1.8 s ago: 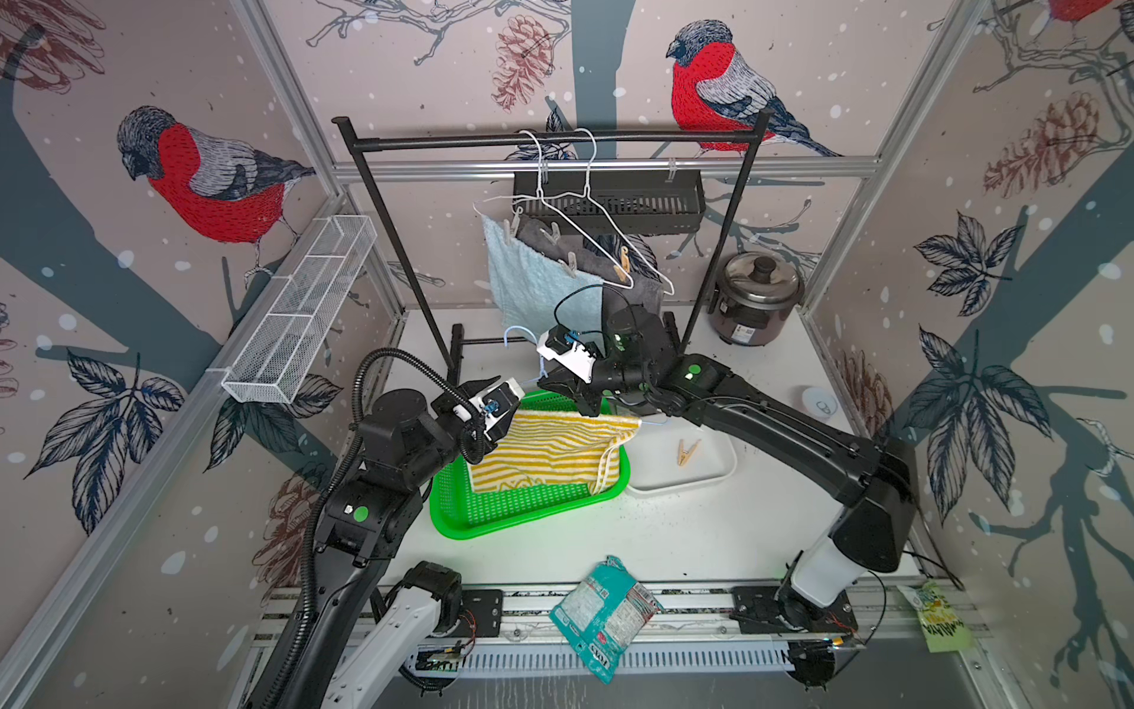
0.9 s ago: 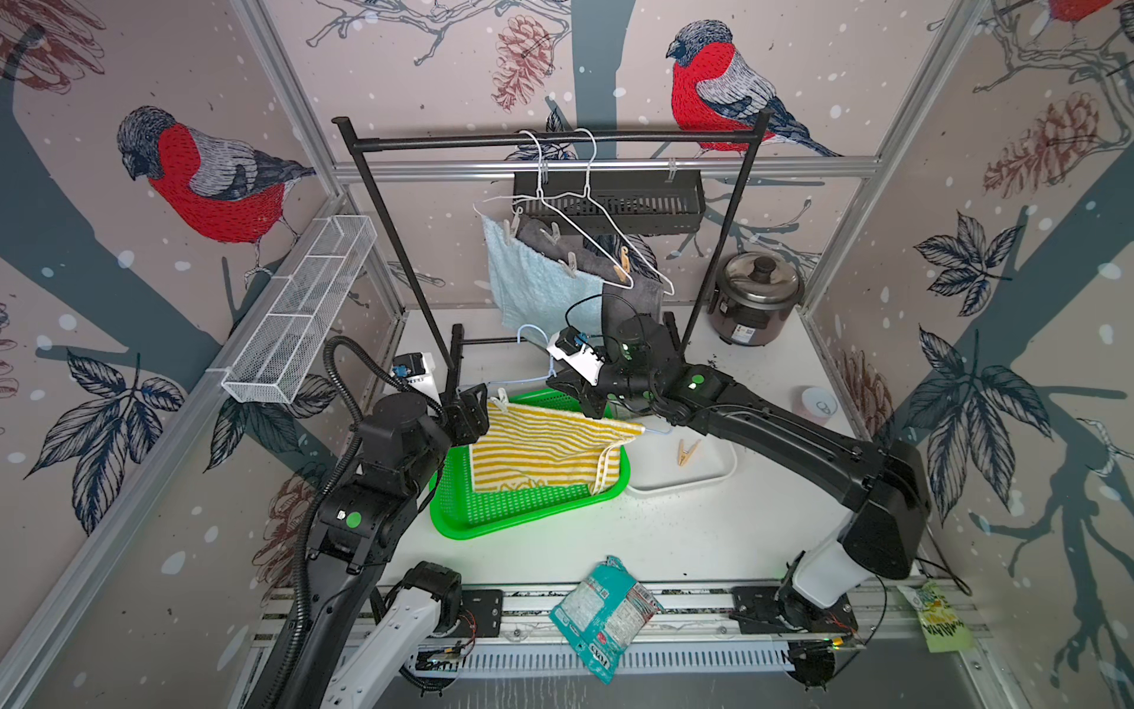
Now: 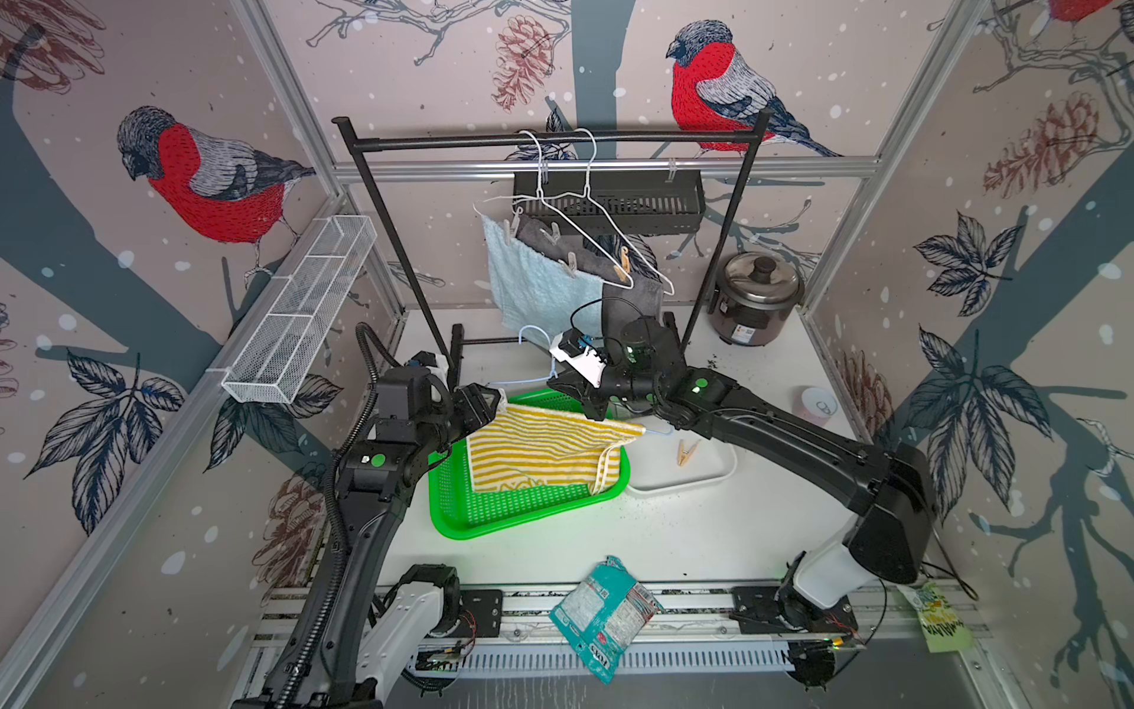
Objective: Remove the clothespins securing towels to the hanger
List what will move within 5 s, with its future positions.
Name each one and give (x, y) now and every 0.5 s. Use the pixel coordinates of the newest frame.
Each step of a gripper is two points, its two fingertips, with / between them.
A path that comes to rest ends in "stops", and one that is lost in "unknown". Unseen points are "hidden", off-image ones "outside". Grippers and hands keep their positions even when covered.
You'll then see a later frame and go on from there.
yellow striped towel: (547, 447) (547, 447) (547, 444) (550, 447) (561, 443) (563, 442) (565, 442) stops
light blue wire hanger: (556, 381) (556, 381) (556, 383) (558, 386) (571, 374) (574, 371) (576, 371) (583, 366) stops
white clothespin: (501, 399) (501, 401) (500, 405) (501, 410) (513, 396) (515, 394) (516, 395) (523, 390) (527, 398) stops
robot's left gripper: (475, 408)/(498, 393) (477, 414)/(494, 405) (478, 429)/(494, 420) (476, 407)/(498, 400) (479, 390)/(514, 403) (487, 400)/(520, 419) (493, 394)/(526, 415) (489, 377)/(523, 405) (518, 370)/(536, 403) (522, 366)/(541, 400) (534, 344)/(548, 378)
robot's right gripper: (549, 384)/(550, 382) (549, 384)/(550, 381) (549, 385)/(550, 383) (551, 388)/(551, 385) (563, 375)/(564, 373) (568, 374)/(568, 372) (568, 376)/(568, 374) (579, 370)/(580, 368) (580, 376)/(580, 374) stops

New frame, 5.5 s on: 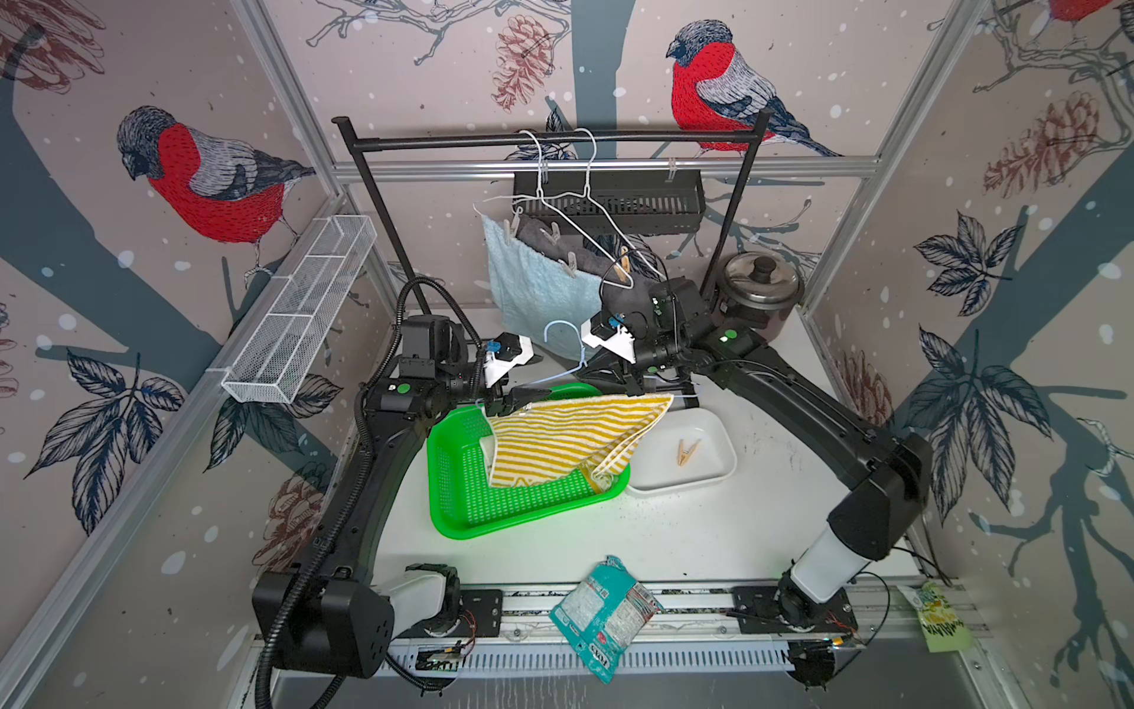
robot's right gripper: (579, 375)/(579, 373) (572, 371)/(572, 369) (568, 374)/(568, 372) (564, 373)/(563, 370) (578, 375)/(581, 354) (592, 437)/(603, 395) (542, 432)/(557, 390) (513, 428)/(529, 392) (496, 422)/(514, 388) (488, 427)/(501, 394) (488, 425)/(499, 394)

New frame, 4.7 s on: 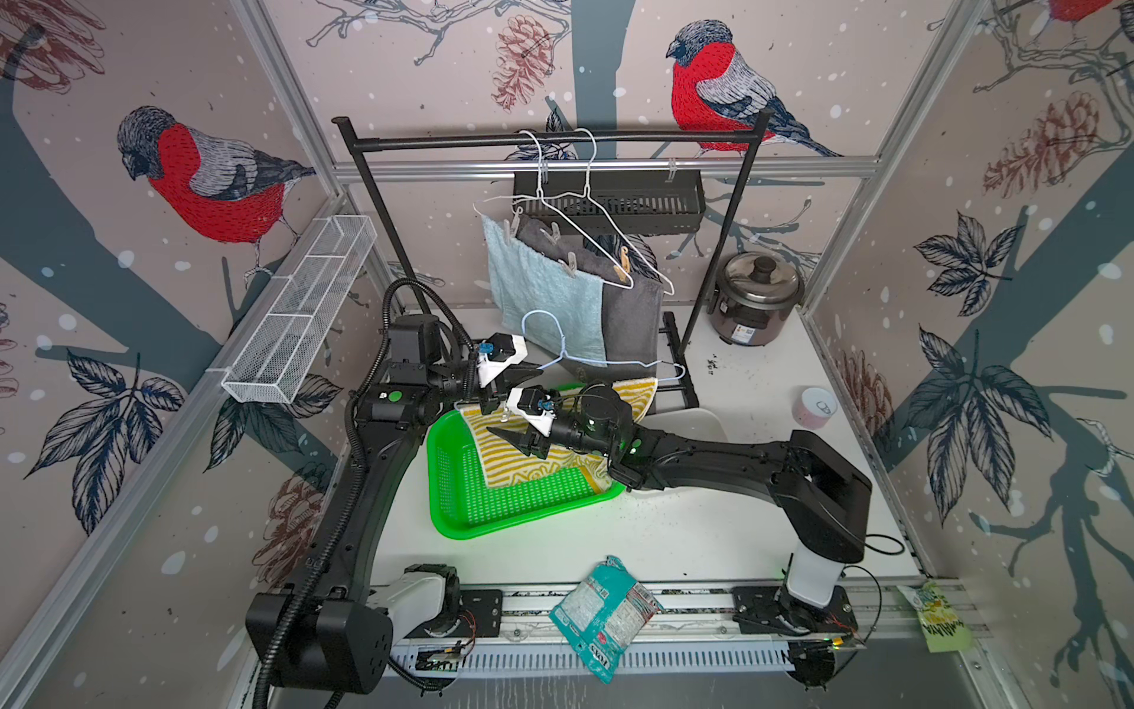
white clothespin: (507, 402) (504, 402) (503, 402) (501, 402) (501, 404) (500, 406) (501, 408) (502, 407) (505, 402) (513, 398) (543, 402)
robot's right gripper: (488, 429)/(501, 396) (489, 423)/(499, 395) (490, 417)/(498, 395) (490, 413)/(496, 397) (492, 409)/(497, 396) (491, 414)/(495, 403) (497, 412)/(501, 402) (497, 412)/(501, 404) (497, 398)/(501, 391) (507, 397)/(512, 390) (537, 405)/(542, 398)

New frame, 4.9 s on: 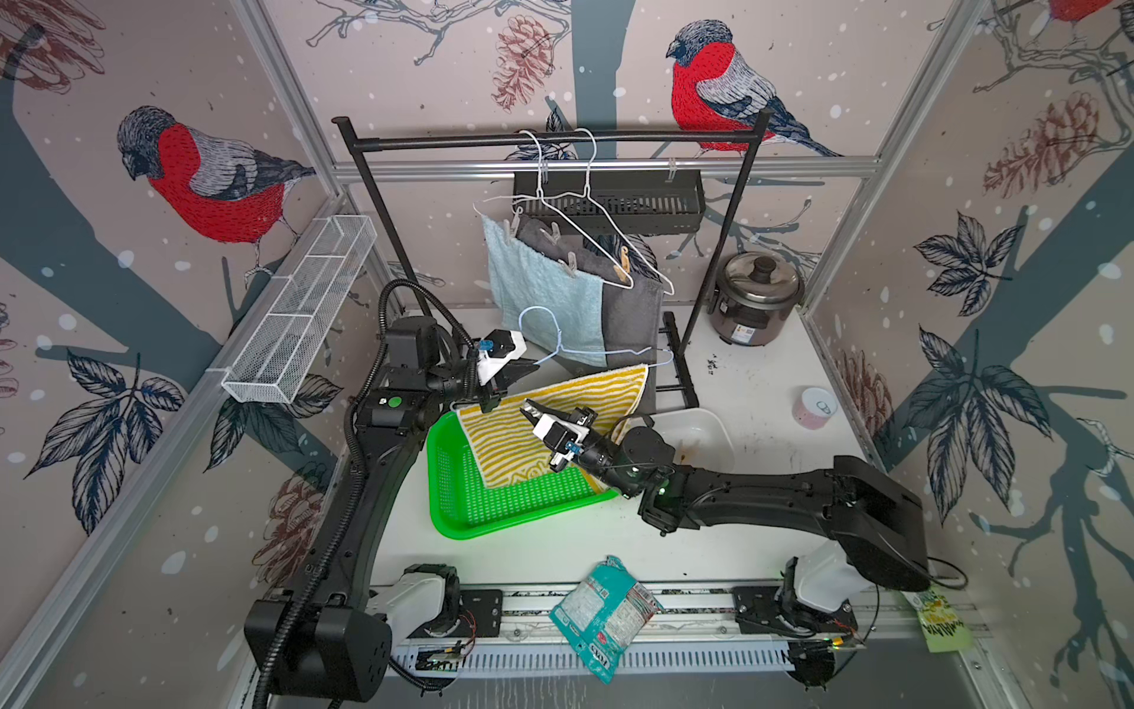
light blue wire hanger: (562, 358) (559, 359) (555, 362) (549, 367) (543, 372) (540, 374) (540, 374) (541, 374) (544, 376) stops
white clothespin: (524, 406) (593, 390) (629, 381) hidden hidden hidden (652, 448) stops
robot's left gripper: (537, 364)/(538, 366) (535, 364)/(536, 367) (532, 369)/(533, 371) (526, 375)/(527, 377) (518, 386)/(520, 389) stops
robot's right gripper: (523, 408)/(528, 401) (591, 384)/(598, 378) (650, 379)/(657, 375) (677, 386)/(683, 384) (672, 410)/(677, 408) (665, 422)/(671, 420) (659, 432)/(666, 430) (657, 416)/(675, 410) (651, 386)/(670, 364) (592, 380)/(602, 339) (554, 393)/(556, 354)

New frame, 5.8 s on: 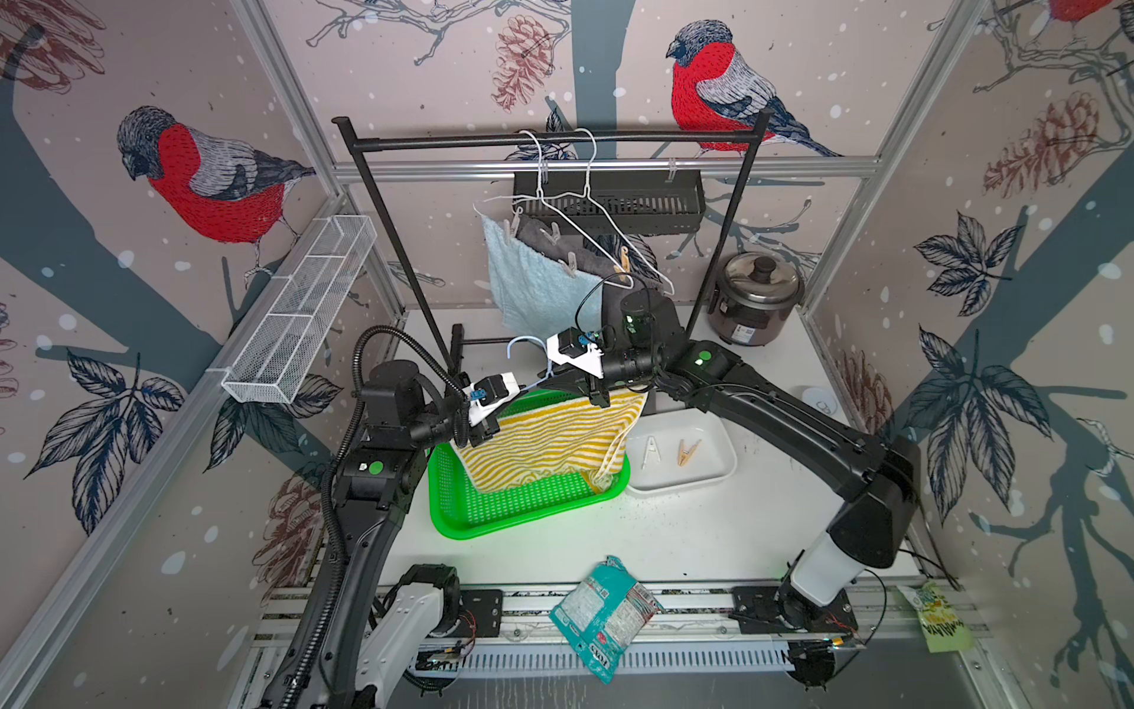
robot's left gripper: (524, 387)/(526, 390) (510, 372)/(526, 400) (470, 358)/(501, 368) (474, 403)/(491, 391) (514, 410)/(523, 396) (522, 406)/(528, 394) (526, 405)/(529, 400) (525, 402)/(525, 401) (503, 410)/(503, 409) (479, 423)/(480, 422) (479, 443)/(488, 435)
robot's right gripper: (539, 386)/(539, 378) (543, 382)/(543, 379) (552, 371)/(553, 368) (557, 366)/(558, 364) (554, 369)/(555, 367) (547, 375)/(548, 373) (543, 375)/(545, 373) (544, 374)/(546, 372) (548, 370)/(550, 368) (554, 359)/(556, 357) (549, 371)/(551, 369)

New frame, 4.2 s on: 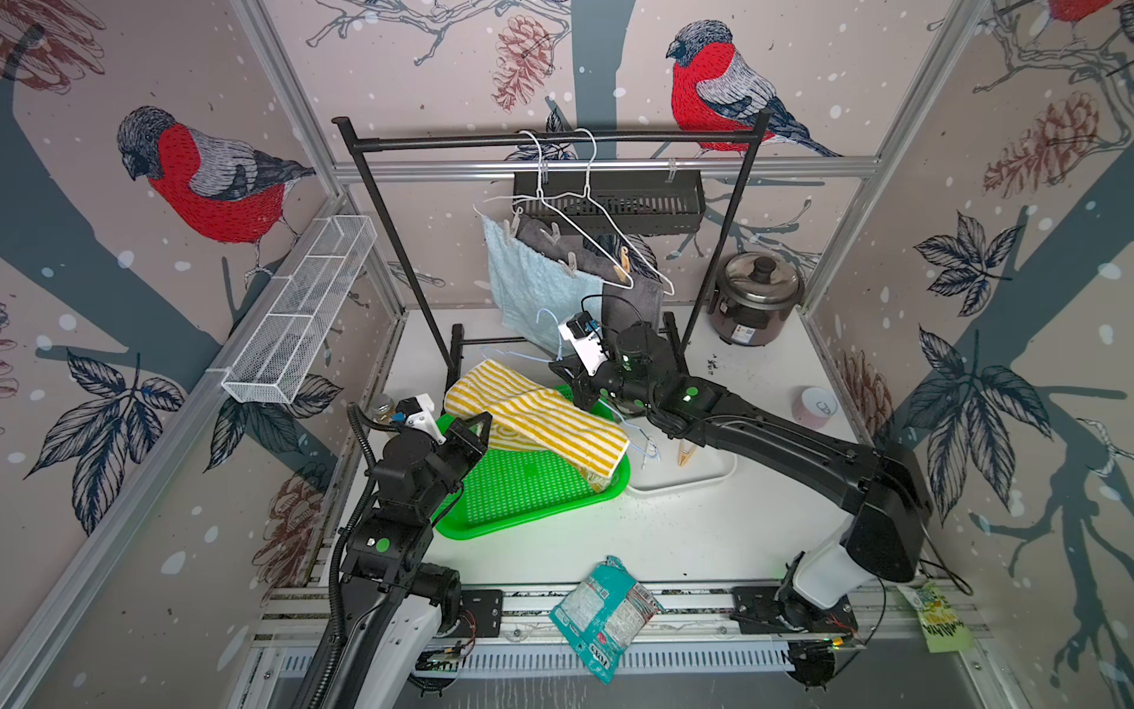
yellow striped towel: (539, 420) (543, 429) (542, 437) (538, 443) stops
light blue wire hanger: (562, 372) (563, 375) (562, 377) (559, 379) (556, 382) (553, 383) (553, 384) (554, 383) (563, 387) (573, 390) (576, 392)
robot's left gripper: (488, 415)/(488, 415) (478, 437)/(478, 436) (485, 414)/(500, 404) (517, 414)/(531, 405) (524, 413)/(537, 404) (529, 412)/(536, 407) (526, 410)/(527, 409) (497, 420)/(498, 420) (473, 434)/(474, 433) (491, 456)/(492, 455) (494, 465)/(500, 461)
robot's right gripper: (552, 364)/(554, 362) (555, 361)/(557, 359) (546, 376)/(547, 374) (544, 376)/(546, 374) (540, 378)/(542, 376) (536, 381)/(538, 379) (536, 381)/(538, 379) (546, 373)/(548, 371) (555, 373)/(557, 371) (561, 385)/(562, 382) (564, 388)/(565, 386)

